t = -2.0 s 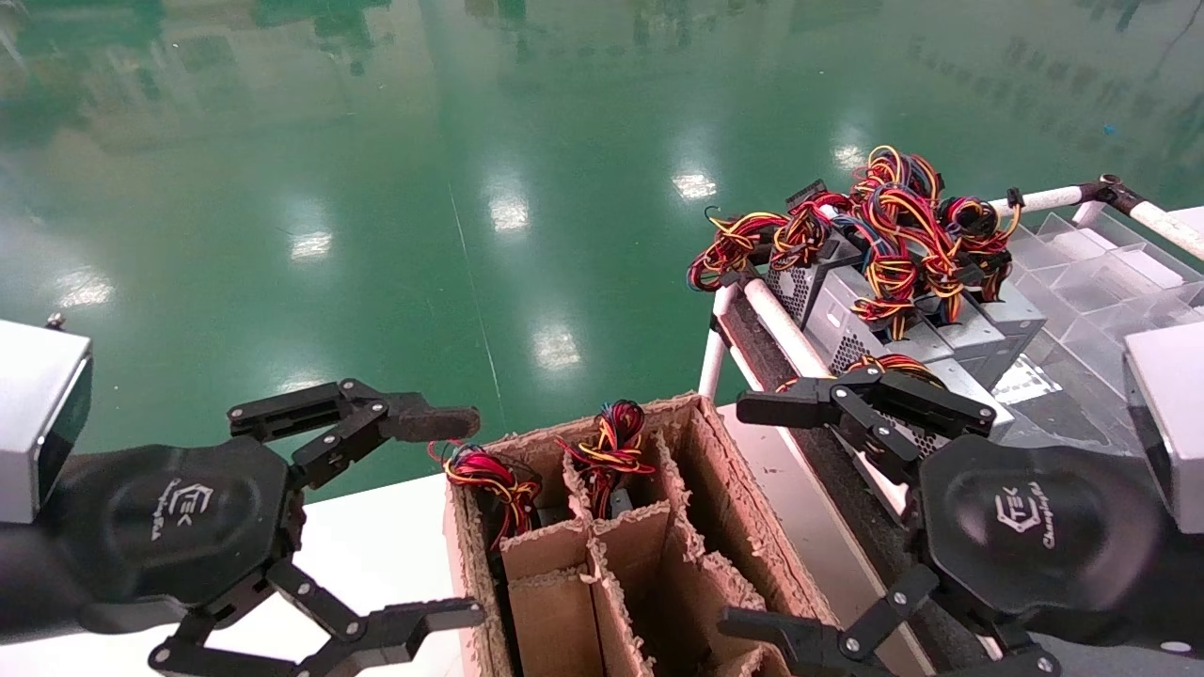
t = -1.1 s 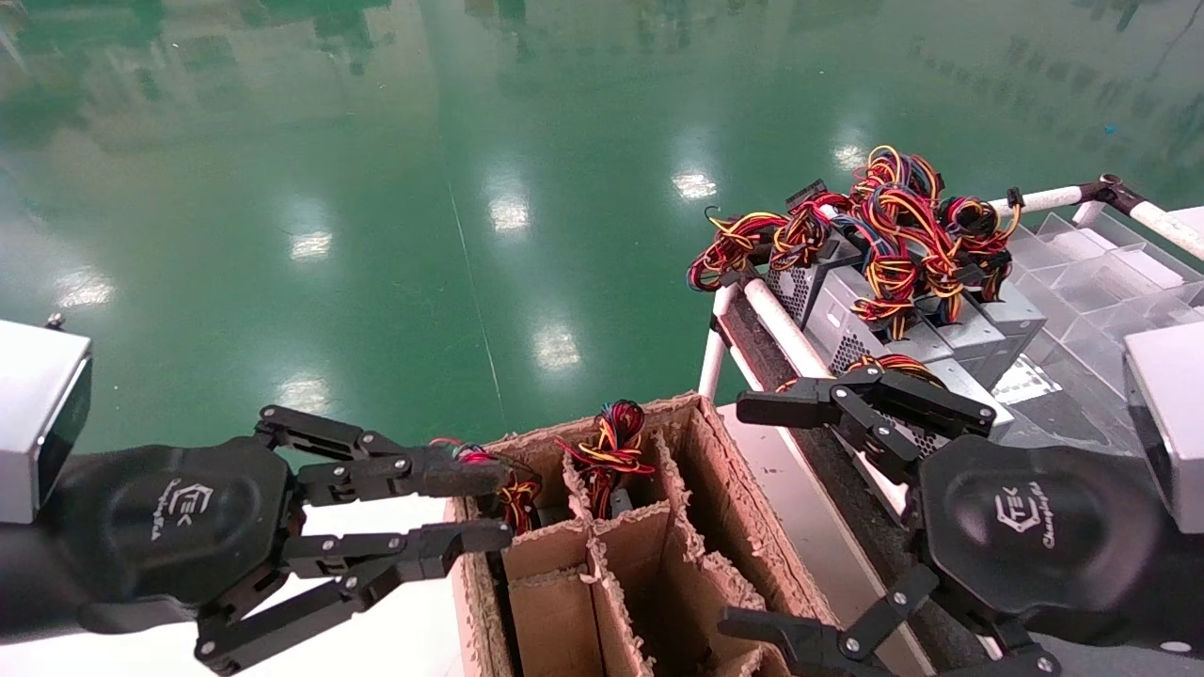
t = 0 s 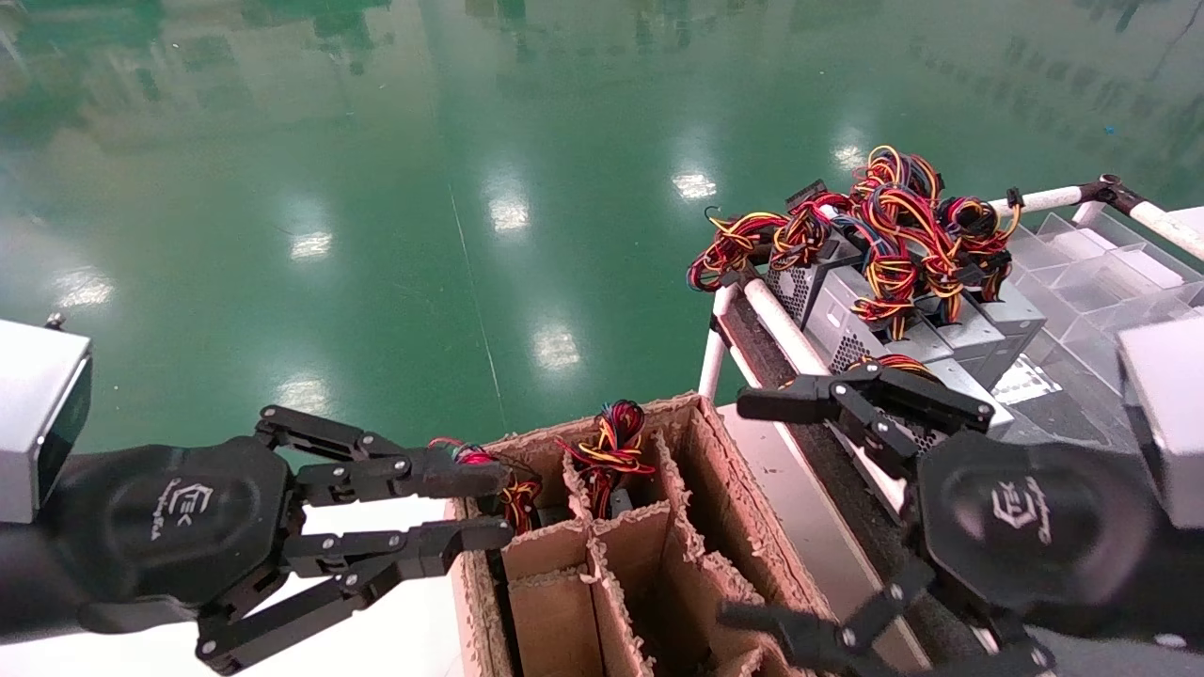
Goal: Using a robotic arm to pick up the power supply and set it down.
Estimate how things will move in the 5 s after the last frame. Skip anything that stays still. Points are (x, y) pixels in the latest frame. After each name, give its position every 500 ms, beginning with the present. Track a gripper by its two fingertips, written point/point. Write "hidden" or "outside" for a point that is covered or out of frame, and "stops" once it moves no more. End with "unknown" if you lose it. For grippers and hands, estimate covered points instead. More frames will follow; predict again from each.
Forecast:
gray power supply with colored cables: (613, 521) (613, 521) (613, 521) (613, 521) (613, 521) (610, 522) (603, 527) (601, 526) (606, 513) (617, 474) (636, 382)
robot's left gripper: (510, 524)/(510, 497) (502, 561)/(503, 465) (480, 609)/(486, 432) (467, 629)/(476, 420) stops
robot's right gripper: (724, 585)/(738, 430) (686, 465)/(718, 374) (657, 454)/(691, 380) (611, 442)/(650, 383) (597, 463)/(633, 404) (599, 471)/(627, 424) (592, 470)/(607, 447) (595, 465)/(600, 457) (592, 424)/(596, 420) (607, 347)/(610, 343) (651, 222)/(655, 217)

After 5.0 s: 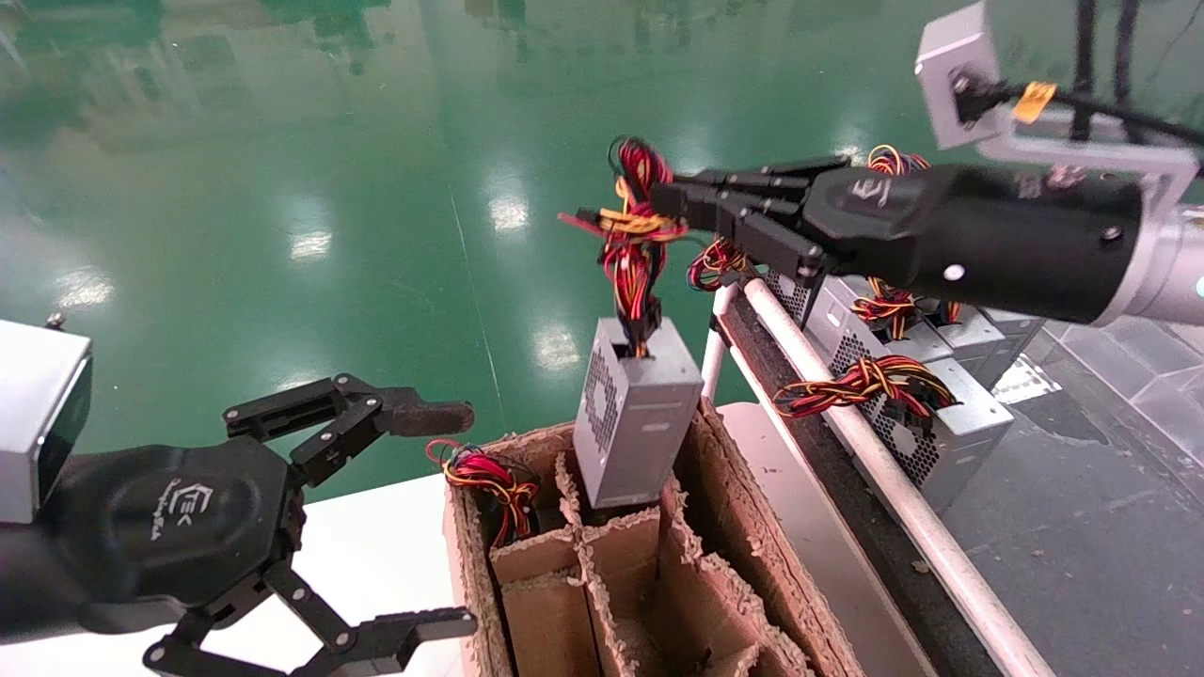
gray power supply with colored cables: (636, 382) (679, 282) (848, 227) (1016, 171) (1157, 269) (1159, 389) (1065, 457) (1023, 440) (995, 402) (983, 395) (988, 395)
robot's right gripper: (651, 222)/(655, 217) (733, 93)/(737, 88) outside outside outside outside (1181, 305)/(1186, 302) (1112, 288)/(1116, 285) (1071, 262)/(1076, 260) (1027, 261)/(1031, 258) (1072, 218)/(1083, 212)

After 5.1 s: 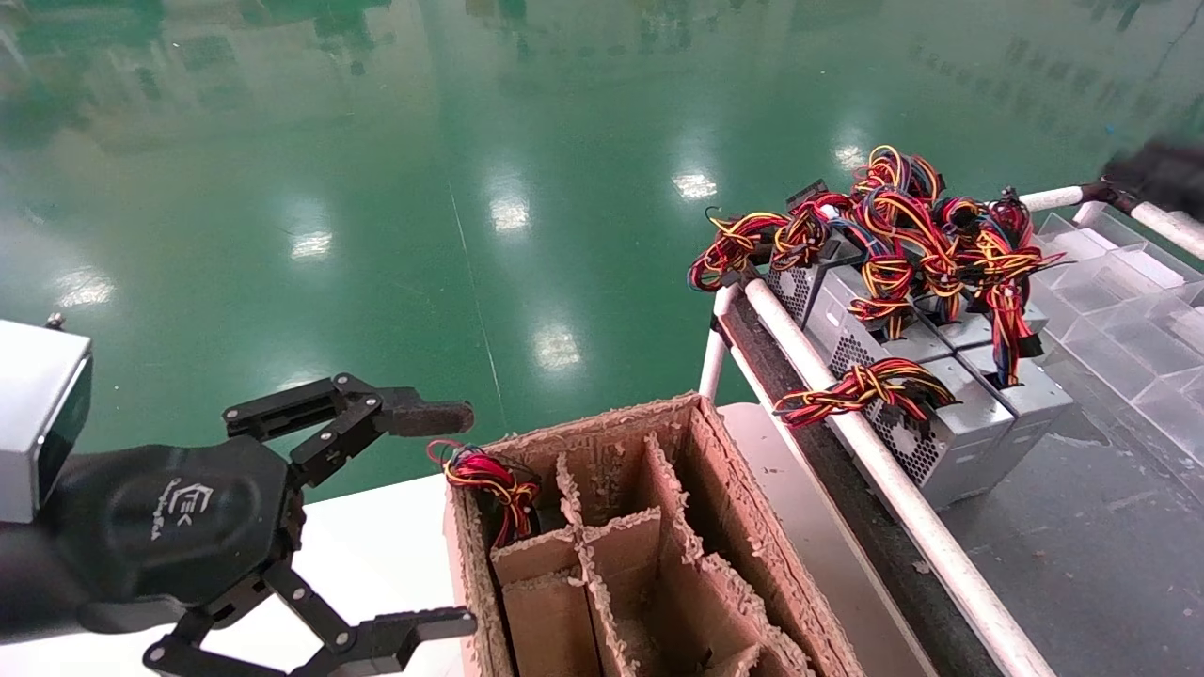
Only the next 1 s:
robot's right gripper: (1087, 200)/(1102, 192) (1046, 194)/(1083, 164) (939, 275)/(979, 212)

